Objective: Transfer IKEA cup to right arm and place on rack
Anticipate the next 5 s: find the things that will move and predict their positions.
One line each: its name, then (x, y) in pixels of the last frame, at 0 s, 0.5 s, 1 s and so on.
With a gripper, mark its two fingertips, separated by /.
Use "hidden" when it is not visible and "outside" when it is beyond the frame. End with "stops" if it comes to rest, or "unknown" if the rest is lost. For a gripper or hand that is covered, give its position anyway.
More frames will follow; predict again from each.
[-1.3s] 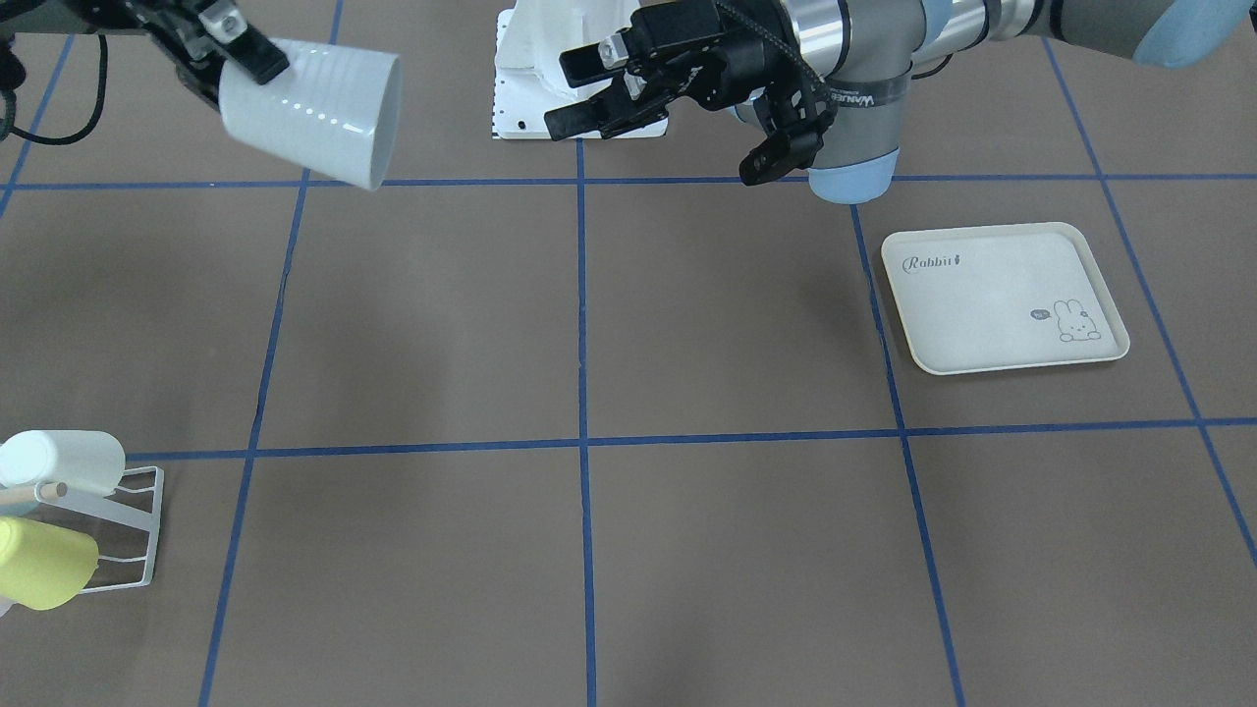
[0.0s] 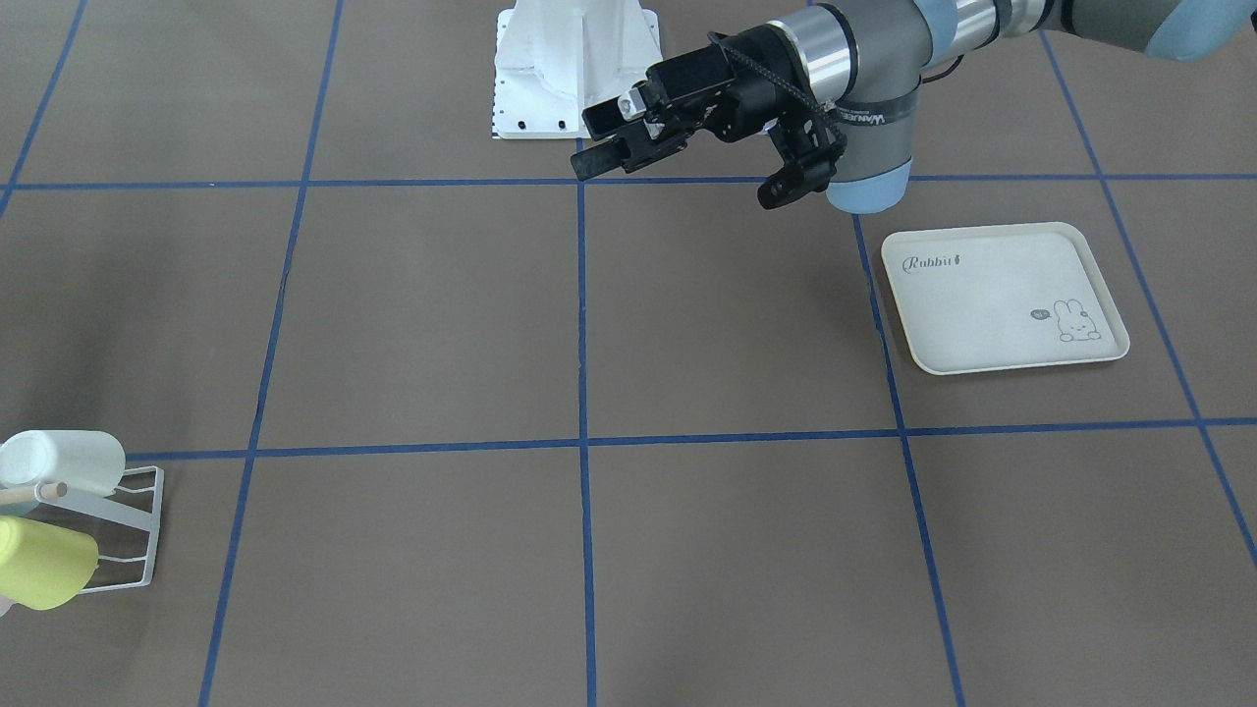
robot's left gripper: (575, 169)/(587, 128) (576, 174)/(587, 134) (578, 182)/(588, 144) (576, 182)/(586, 145) (575, 181)/(585, 144) (574, 181)/(584, 144) (577, 194)/(581, 154) (691, 268)/(671, 225) (1038, 339)/(997, 298) outside outside

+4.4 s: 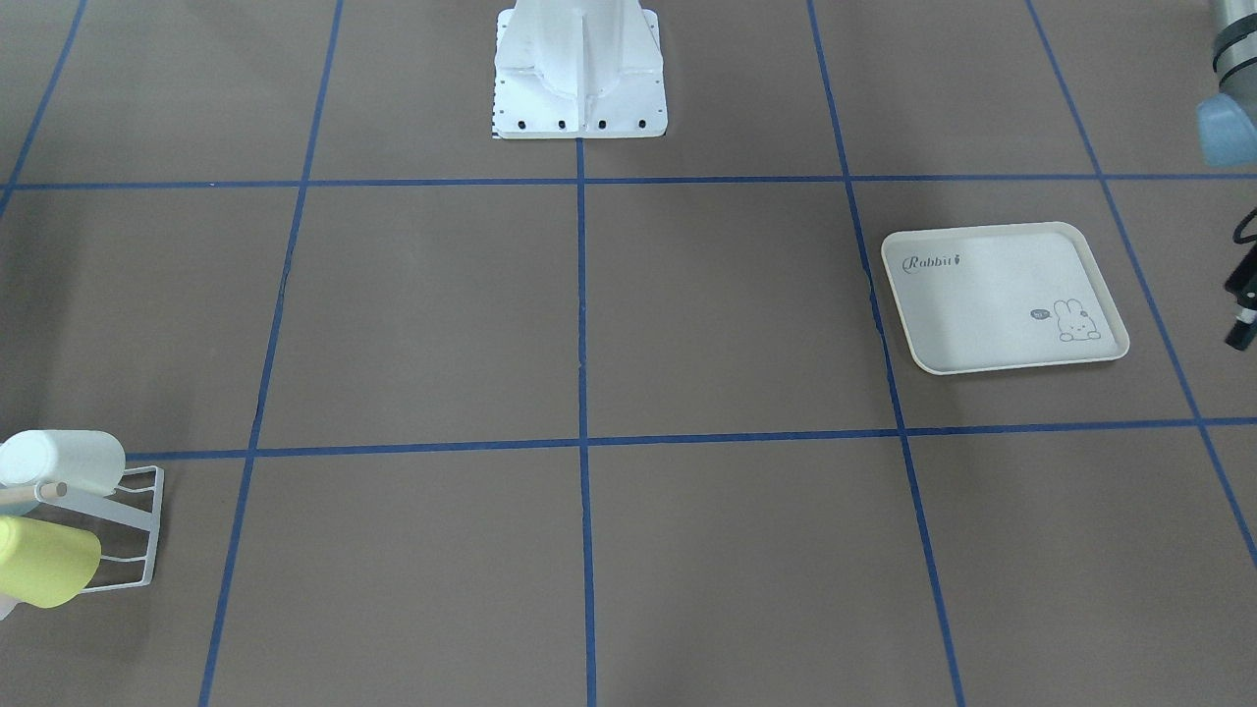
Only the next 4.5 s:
robot's left gripper: outside/(1226, 346) outside outside outside outside outside outside outside stops

